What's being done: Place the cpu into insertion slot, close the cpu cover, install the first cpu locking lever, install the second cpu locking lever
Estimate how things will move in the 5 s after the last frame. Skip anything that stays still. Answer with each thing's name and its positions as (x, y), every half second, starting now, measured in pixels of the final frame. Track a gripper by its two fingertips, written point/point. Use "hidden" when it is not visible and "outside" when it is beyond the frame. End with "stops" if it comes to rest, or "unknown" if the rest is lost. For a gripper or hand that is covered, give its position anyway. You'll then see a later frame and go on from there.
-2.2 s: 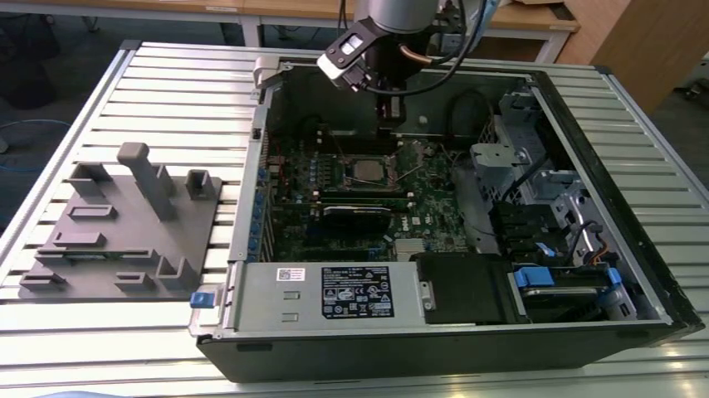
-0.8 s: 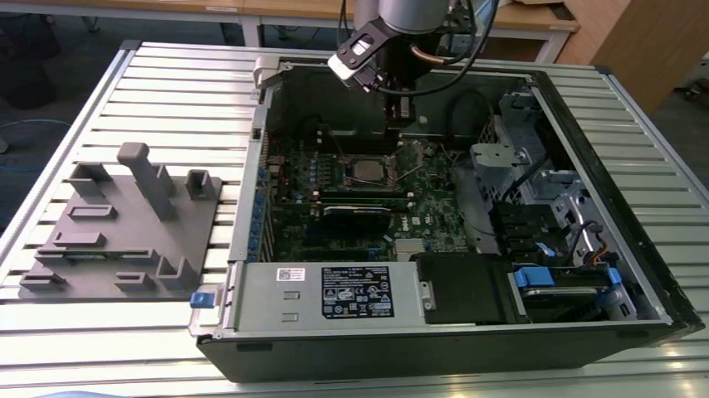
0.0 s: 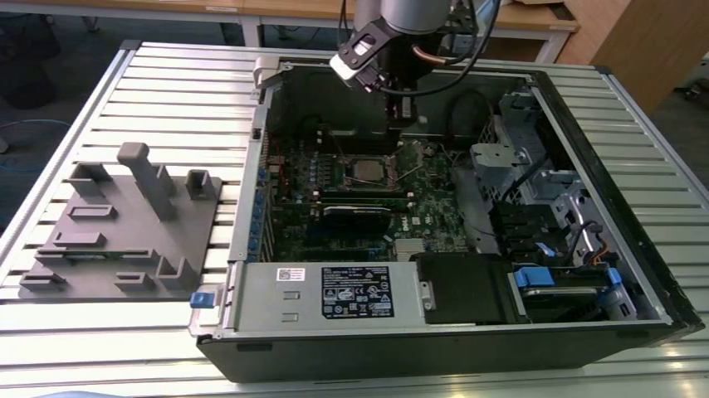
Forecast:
gripper: (392, 139)/(392, 139) (397, 139)/(397, 139) (401, 139)/(401, 139) (405, 139)/(405, 139) (409, 139)/(409, 139) (413, 139)/(413, 139) (416, 139)/(416, 139) (420, 140)/(420, 140) (423, 140)/(423, 140) (426, 140)/(426, 140) (430, 141)/(430, 140)

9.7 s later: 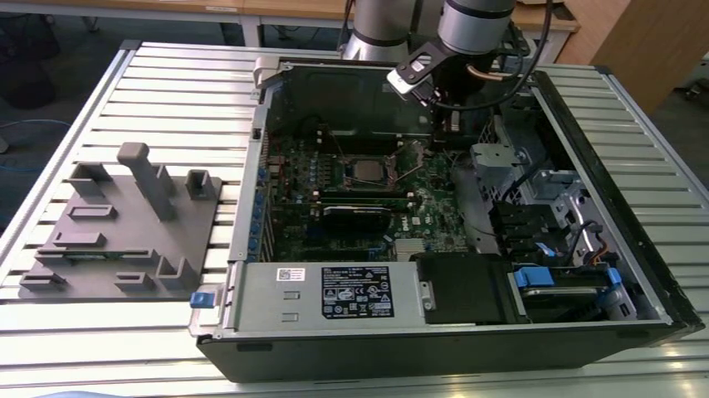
metal CPU locking lever: (412, 164) (412, 164) (412, 164) (412, 164) (409, 162) (407, 161) (404, 159) (401, 158) (398, 157) stops
gripper: (434, 150)/(434, 150) (434, 152)/(434, 152) (433, 153)/(433, 153) (431, 153)/(431, 153) (427, 153)/(427, 153) (423, 153)/(423, 153) (419, 153)/(419, 153) (416, 153)/(416, 153) (413, 153)/(413, 153) stops

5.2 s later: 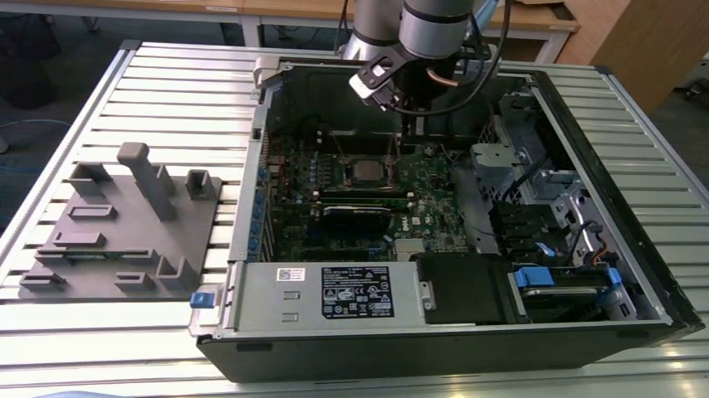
metal CPU locking lever: (393, 157) (391, 157) (383, 162) (367, 176) stops
gripper: (407, 153)/(407, 153) (405, 153)/(405, 153) (403, 153)/(403, 153) (401, 153)/(401, 153) (400, 153)/(400, 153) (400, 153)/(400, 153) (400, 153)/(400, 153) (399, 154)/(399, 154) (394, 154)/(394, 154) (387, 154)/(387, 154) (384, 154)/(384, 154)

